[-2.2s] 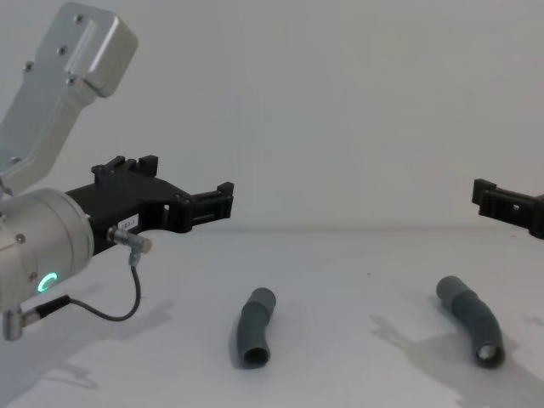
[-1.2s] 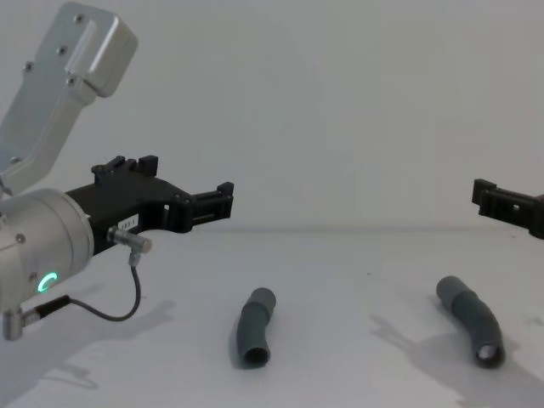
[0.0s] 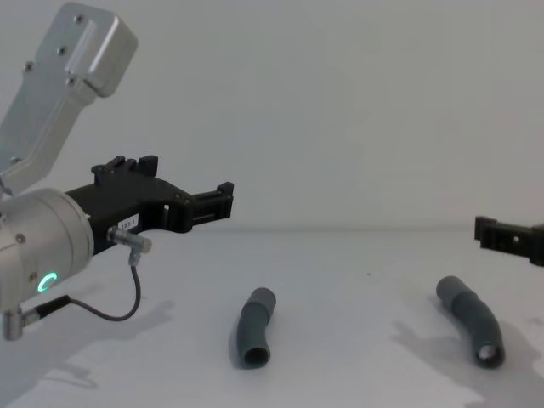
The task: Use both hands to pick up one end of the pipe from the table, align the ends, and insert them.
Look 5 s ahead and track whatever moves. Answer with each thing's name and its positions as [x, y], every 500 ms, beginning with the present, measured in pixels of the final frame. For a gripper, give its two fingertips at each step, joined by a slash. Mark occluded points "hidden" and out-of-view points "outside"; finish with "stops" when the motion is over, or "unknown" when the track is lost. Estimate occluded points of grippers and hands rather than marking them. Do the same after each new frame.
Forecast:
gray hose with open socket: [475, 319] [475, 319] [475, 319] [475, 319] [477, 318] [481, 317] [485, 315] [491, 311] [500, 280] [503, 220] [489, 200]
right gripper: [481, 230]/[542, 221] [462, 285]/[542, 276] [457, 296]/[536, 286] [451, 308]/[528, 295] [451, 315]/[521, 302] [458, 316]/[514, 304] [465, 317]/[507, 307] [470, 310]/[503, 302] [475, 275]/[506, 267] [474, 214]/[507, 201] [455, 197]/[487, 176]

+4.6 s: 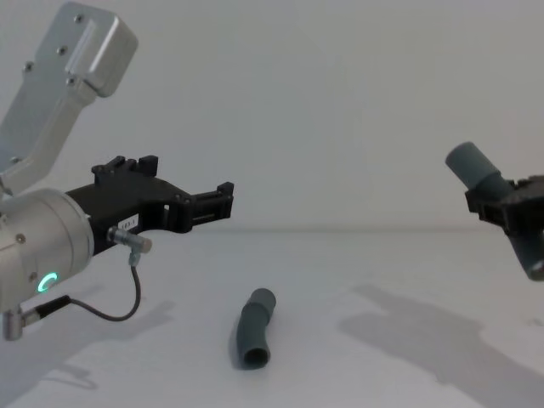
gray hose with open socket: [503, 208] [485, 198] [466, 224] [463, 263] [478, 298] [481, 288] [482, 280] [478, 278] stops
left gripper: [150, 167]/[226, 198] [150, 167]/[226, 198] [150, 167]/[226, 198] [150, 167]/[226, 198] [150, 167]/[226, 198] [150, 167]/[226, 198] [150, 166]/[226, 198] [149, 159]/[226, 188] [147, 133]/[227, 147] [155, 135]/[232, 133] [164, 161]/[241, 163]
right gripper: [473, 202]/[507, 189] [450, 196]/[482, 173] [429, 228]/[452, 199] [432, 278]/[443, 243] [456, 316]/[450, 281] [459, 307]/[451, 272] [461, 299]/[450, 264] [456, 297]/[446, 263] stops

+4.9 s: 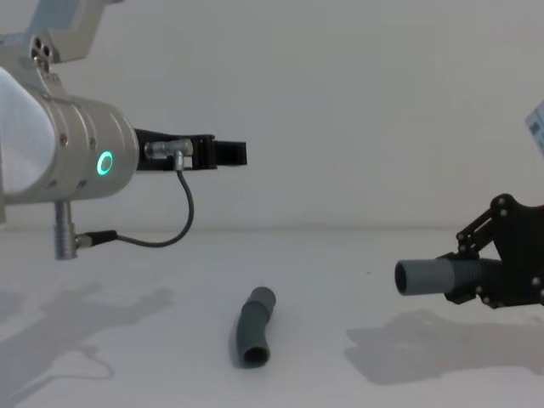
gray hose with white connector: [254, 326] [254, 326] [254, 326] [254, 326] [254, 326] [254, 326] [254, 326] [256, 326] [265, 327] [266, 327] [260, 307]
left gripper: [163, 154]/[241, 154] [166, 190]/[242, 197] [176, 221]/[251, 233] [198, 244]/[276, 256] [216, 262]/[296, 274] [226, 278]/[307, 290] [238, 294]/[320, 308] [241, 307]/[309, 316] [253, 315]/[291, 319] [257, 315]/[292, 320] [252, 294]/[284, 299]

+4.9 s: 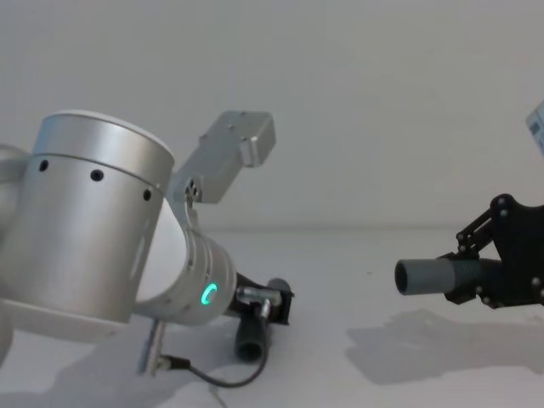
gray hose with white connector: [260, 318] [259, 262] [258, 205] [257, 161] [252, 145] [246, 140] [255, 153] [265, 182] [268, 205] [280, 226] [290, 247]
left gripper: [252, 305]/[286, 309] [253, 251]/[279, 256] [254, 197]/[273, 203] [256, 154]/[268, 160] [250, 140]/[257, 144] [245, 138]/[248, 138] [253, 152]/[257, 151] [263, 178]/[267, 179] [266, 200]/[270, 203] [277, 220]/[280, 223] [285, 240]/[290, 243]

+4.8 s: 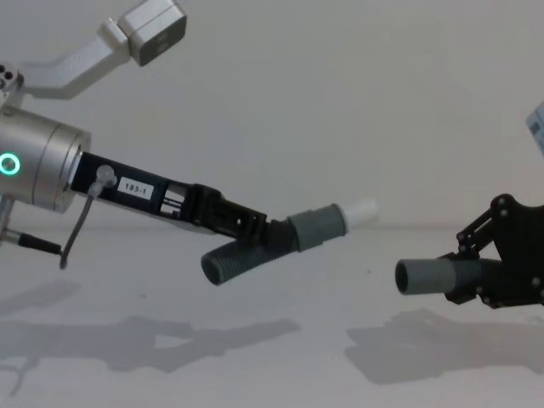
gray hose with white connector: [288, 240] [292, 257] [295, 274] [300, 287] [305, 298] [311, 303] [319, 305] [326, 306] [332, 309] [334, 311] [330, 307]
left gripper: [284, 233]/[288, 235] [287, 250]/[292, 253] [291, 266]/[296, 271] [295, 279]/[300, 285] [300, 290]/[304, 296] [306, 295]/[310, 301] [313, 297]/[318, 303] [320, 299]/[325, 305] [327, 305]/[332, 311] [330, 307]/[335, 313] [325, 302]/[330, 308]

